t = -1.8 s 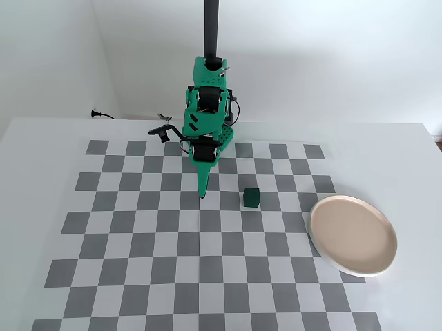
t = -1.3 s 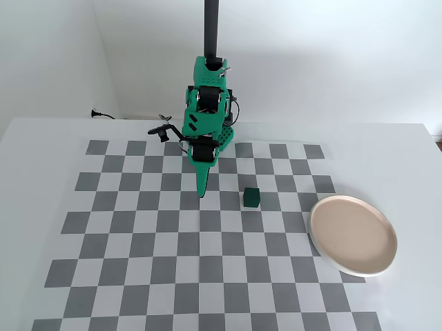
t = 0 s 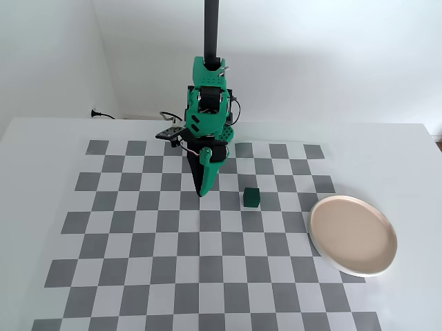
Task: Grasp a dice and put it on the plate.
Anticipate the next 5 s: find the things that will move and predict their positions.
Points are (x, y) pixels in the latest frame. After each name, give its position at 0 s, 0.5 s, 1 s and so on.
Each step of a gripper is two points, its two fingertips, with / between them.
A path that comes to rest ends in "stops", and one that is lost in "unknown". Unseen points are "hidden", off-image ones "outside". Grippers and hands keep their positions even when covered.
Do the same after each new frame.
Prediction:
gripper: (201, 197)/(201, 197) (204, 199)/(204, 199) (208, 201)/(211, 201) (229, 194)/(244, 191) (242, 192)/(257, 186) (247, 192)/(265, 184) (251, 197)/(269, 189) (252, 203)/(270, 195) (250, 204)/(269, 196) (247, 204)/(267, 195) (244, 206)/(263, 198)

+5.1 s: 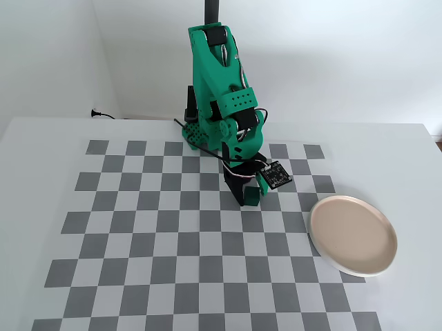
dark green cube dice: (251, 197) (250, 195) (251, 191) (274, 178) (300, 170) (337, 190) (360, 221) (368, 242) (375, 253) stops
gripper: (243, 206)/(262, 198) (244, 207)/(255, 202) (246, 204)/(257, 200) (262, 185)/(273, 180) (296, 185)/(307, 179) (334, 203)/(344, 196) (353, 238)/(363, 231) (352, 240)/(365, 232) (343, 233)/(355, 225) (354, 184)/(354, 184) (337, 133)/(337, 133)

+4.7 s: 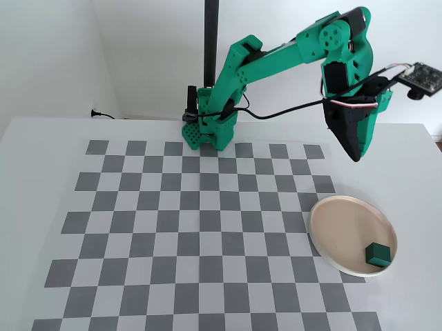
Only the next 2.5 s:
gripper: (356, 161)/(356, 161) (310, 128)/(310, 128) (240, 147)/(240, 147) (201, 178)/(201, 178) (201, 196)/(201, 196) (203, 199)/(203, 199)

